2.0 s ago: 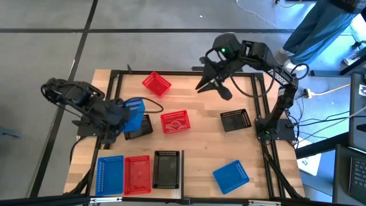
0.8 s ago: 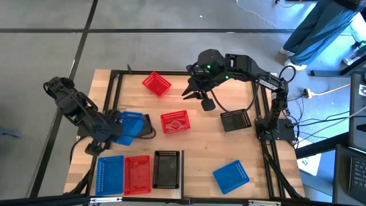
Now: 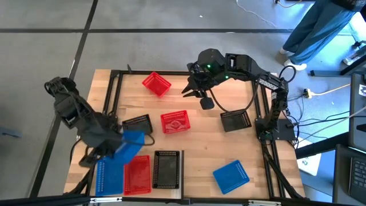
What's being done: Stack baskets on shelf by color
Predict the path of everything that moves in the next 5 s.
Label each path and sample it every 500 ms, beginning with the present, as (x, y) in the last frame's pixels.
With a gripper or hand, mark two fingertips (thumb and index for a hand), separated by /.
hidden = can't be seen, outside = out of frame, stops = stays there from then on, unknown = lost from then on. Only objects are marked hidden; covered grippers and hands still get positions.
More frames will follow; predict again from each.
blue plastic basket: (126, 148) (120, 153) (124, 142) (123, 144) (127, 139) (131, 134) (135, 125) (138, 120) (142, 120) stops
robot's left gripper: (114, 159)/(114, 159) (107, 166)/(107, 166) (113, 155)/(113, 155) (111, 157)/(111, 157) (117, 149)/(117, 149) (119, 147)/(119, 147) (125, 138)/(125, 138) (129, 133)/(129, 133) (132, 133)/(132, 133) (134, 135)/(134, 135) (133, 136)/(133, 136)
robot's right gripper: (183, 97)/(182, 94) (182, 96)/(181, 93) (182, 96)/(180, 93) (182, 96)/(180, 93) (182, 97)/(180, 93) (181, 97)/(180, 94) (168, 109)/(167, 106) (161, 112)/(159, 109) (158, 123)/(156, 120) (156, 126)/(154, 123) (154, 126)/(152, 123)

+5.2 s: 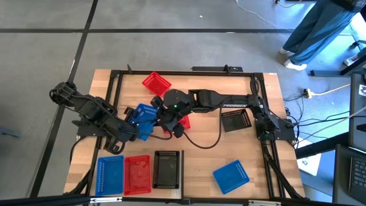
blue plastic basket: (144, 122) (144, 123) (144, 121) (144, 125) (145, 126) (145, 126) (144, 126) (144, 126) (146, 124) (148, 118) (151, 107)
robot's left gripper: (133, 136)/(133, 136) (132, 136)/(132, 136) (130, 134)/(130, 134) (133, 137)/(133, 137) (135, 138)/(135, 138) (135, 137)/(135, 137) (135, 137)/(135, 137) (136, 137)/(136, 137) (140, 134)/(139, 135) (144, 132)/(143, 135) (146, 125)/(146, 127)
robot's right gripper: (153, 125)/(151, 123) (151, 125)/(150, 122) (152, 126)/(150, 124) (151, 126)/(149, 123) (153, 127)/(151, 125) (154, 126)/(152, 123) (153, 127)/(151, 125) (153, 127)/(152, 127) (154, 126)/(154, 126) (157, 121)/(157, 121) (162, 110)/(162, 110)

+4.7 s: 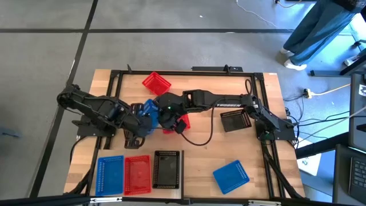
blue plastic basket: (149, 116) (152, 100) (155, 97) (157, 102) (158, 101) (160, 98) (162, 91) (158, 92) (157, 90) (154, 90) (152, 90)
robot's left gripper: (145, 129)/(144, 132) (147, 115)/(147, 118) (145, 107)/(146, 109) (138, 123)/(138, 126) (132, 138)/(132, 140) (121, 145)/(121, 148) (133, 101)/(134, 103) (135, 88)/(137, 90) (138, 87)/(140, 90) (140, 87)/(141, 89) (138, 83)/(140, 86)
robot's right gripper: (158, 118)/(158, 118) (163, 107)/(163, 107) (163, 108)/(163, 108) (165, 109)/(165, 109) (165, 108)/(165, 108) (167, 105)/(167, 105) (169, 100)/(169, 100) (166, 102)/(166, 102) (165, 98)/(165, 98) (160, 97)/(160, 97) (160, 98)/(160, 98)

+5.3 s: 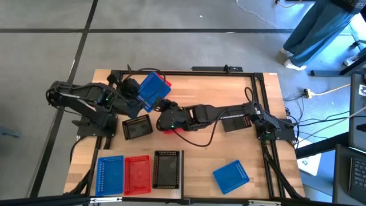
person's hand: outside outside outside outside outside outside outside outside (52, 25)/(48, 28) (2, 73)/(0, 79) outside

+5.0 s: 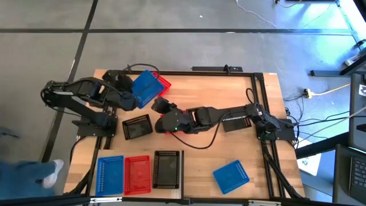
blue plastic basket: (146, 89) (134, 93) (122, 104) (110, 134) (115, 137) (117, 138) (102, 156) (100, 168) (104, 176) (106, 176) (114, 178)
robot's left gripper: (133, 84)/(133, 84) (124, 92)/(124, 92) (113, 104)/(113, 104) (108, 129)/(108, 129) (109, 137)/(109, 137) (114, 131)/(114, 131) (109, 140)/(109, 140) (111, 153)/(111, 153) (115, 162)/(115, 162) (119, 162)/(119, 162) (123, 162)/(122, 162)
robot's right gripper: (158, 101)/(155, 100) (162, 104)/(160, 102) (166, 98)/(165, 95) (167, 96)/(166, 93) (167, 94)/(167, 90) (167, 92)/(167, 88) (166, 89)/(166, 85) (167, 83)/(167, 79) stops

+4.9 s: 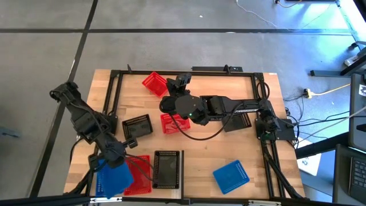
blue plastic basket: (114, 178) (114, 178) (114, 178) (111, 177) (109, 177) (107, 176) (106, 177) stops
robot's left gripper: (123, 162)/(122, 162) (123, 162)/(122, 162) (123, 162)/(122, 162) (123, 162)/(122, 162) (118, 161)/(116, 162) (116, 161)/(114, 162) (114, 162)/(113, 163) (116, 166)/(115, 167) stops
robot's right gripper: (167, 82)/(167, 78) (167, 82)/(167, 78) (159, 117)/(157, 113) (167, 136)/(164, 132) (165, 132)/(163, 127) stops

